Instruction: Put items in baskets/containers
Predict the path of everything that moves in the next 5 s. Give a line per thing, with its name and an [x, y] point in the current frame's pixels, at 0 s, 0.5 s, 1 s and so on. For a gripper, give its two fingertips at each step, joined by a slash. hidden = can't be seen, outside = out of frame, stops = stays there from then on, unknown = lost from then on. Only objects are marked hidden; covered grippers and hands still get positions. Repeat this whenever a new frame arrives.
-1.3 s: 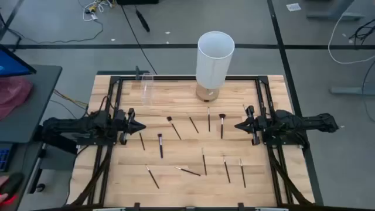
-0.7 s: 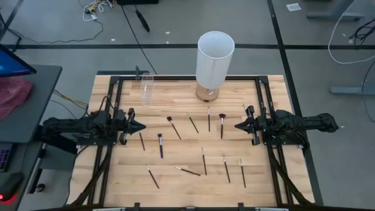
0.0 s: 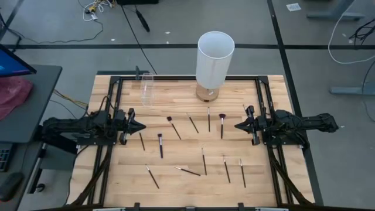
robot's right gripper: [235, 127]/[235, 126] [235, 127]/[235, 126] [235, 127]/[235, 126] [248, 116]/[248, 115] [227, 118]/[227, 117] [220, 127]/[220, 127] [221, 131]/[224, 128] [218, 127]/[224, 124] [219, 129]/[222, 127] [222, 127]/[222, 127] [223, 131]/[223, 131]

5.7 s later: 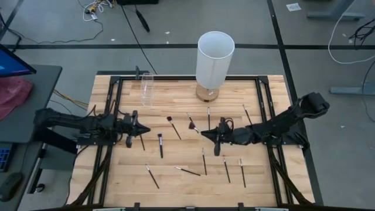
fan brush with dark bristles: [202, 133] [194, 135] [186, 138] [186, 138] [186, 139] [182, 132] [170, 116] [151, 85] [144, 74] [146, 75] [147, 79]
robot's left gripper: [151, 130]/[151, 130] [159, 124]/[158, 131] [179, 127]/[177, 138] [185, 128]/[182, 139] [183, 136]/[182, 140] [183, 140]/[183, 141] [175, 115]/[175, 116] [152, 75]/[153, 76] [145, 66]/[146, 66] [148, 69]/[149, 69] [149, 72]/[150, 73]
robot's right gripper: [201, 133]/[201, 133] [192, 135]/[192, 135] [184, 138]/[184, 138] [184, 139]/[184, 138] [184, 139]/[184, 138] [183, 142]/[183, 139] [188, 142]/[189, 136] [188, 139]/[189, 133] stops

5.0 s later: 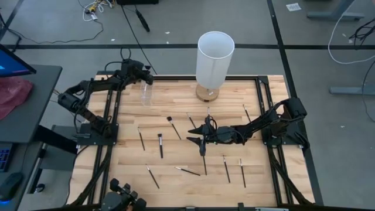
thin black paintbrush: [209, 120] [209, 120] [209, 120] [209, 120] [209, 120] [209, 120] [210, 123] [193, 125] [190, 129] [191, 132] [186, 130]
robot's left gripper: [149, 72]/[150, 73] [148, 72]/[151, 74] [151, 75]/[155, 79] [165, 106]/[166, 109] [163, 113]/[164, 117] [163, 113]/[164, 117] [164, 118]/[165, 122] [169, 125]/[169, 129] [184, 123]/[183, 132] [188, 125]/[188, 131] [186, 131]/[186, 131]
robot's right gripper: [187, 138]/[188, 132] [187, 138]/[188, 132] [194, 136]/[196, 131] [217, 133]/[222, 128] [205, 120]/[212, 116] [212, 120]/[212, 120] [205, 125]/[205, 125] [191, 124]/[191, 124] [187, 127]/[187, 127] [187, 131]/[187, 131] [187, 134]/[188, 132]

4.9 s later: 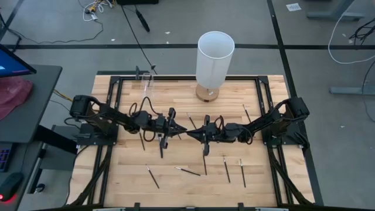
thin black paintbrush: [191, 134] [168, 116] hidden hidden hidden hidden [149, 94] stops
robot's left gripper: [187, 131]/[186, 131] [175, 119]/[175, 119] [148, 88]/[149, 89] [150, 88]/[150, 89] [150, 92]/[150, 93] [150, 92]/[150, 93] [150, 92]/[151, 93] [150, 89]/[152, 92] [150, 94]/[152, 98] [157, 131]/[158, 134] [150, 158]/[151, 159]
robot's right gripper: [187, 133]/[187, 132] [188, 133]/[189, 128] [188, 132]/[189, 126] [188, 132]/[189, 127] [188, 132]/[189, 127] [188, 132]/[189, 127] [188, 132]/[189, 127] [188, 132]/[189, 127] [188, 132]/[190, 127] [188, 124]/[190, 118] [188, 123]/[190, 118]

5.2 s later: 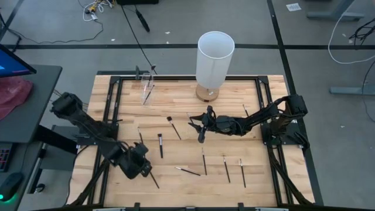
blue-handled flat brush: [161, 146] [161, 146] [161, 146] [162, 146] [169, 143] [177, 140] [185, 137] [185, 137] [184, 138] stops
robot's left gripper: [150, 161]/[151, 162] [156, 148]/[162, 152] [159, 143]/[165, 146] [160, 145]/[162, 146] [164, 143]/[165, 144] [179, 133]/[180, 134] [186, 134]/[187, 136] [187, 134]/[189, 136] [187, 132]/[190, 137] [189, 133]/[190, 137] [191, 136]/[191, 138]
robot's right gripper: [188, 123]/[190, 118] [188, 123]/[190, 118] [189, 123]/[190, 118] [189, 123]/[190, 118] [191, 138]/[191, 132] [192, 147]/[192, 141] [191, 138]/[191, 131] [188, 135]/[188, 134] [189, 135]/[189, 134] [188, 137]/[187, 136] [188, 138]/[188, 135]

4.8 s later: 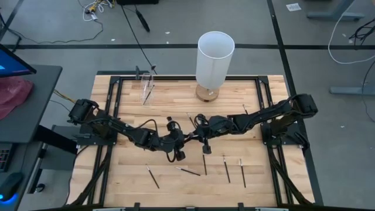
blue-handled flat brush: [184, 139] [179, 136] [159, 99] [147, 78] [149, 78] [148, 82] stops
robot's left gripper: [191, 136]/[191, 138] [182, 131]/[183, 132] [157, 86]/[159, 87] [147, 74]/[148, 75] [149, 80]/[151, 81] [147, 85]/[148, 86] [147, 86]/[149, 87] [146, 85]/[149, 88] [144, 79]/[148, 82] [154, 117]/[155, 119] [166, 140]/[166, 141]
robot's right gripper: [188, 138]/[188, 136] [194, 133]/[194, 126] [197, 131]/[198, 123] [197, 131]/[198, 123] [198, 133]/[198, 126] [198, 134]/[198, 126] [198, 134]/[198, 126] [198, 134]/[198, 126] [198, 133]/[198, 126] [197, 131]/[198, 124] [197, 130]/[198, 123]

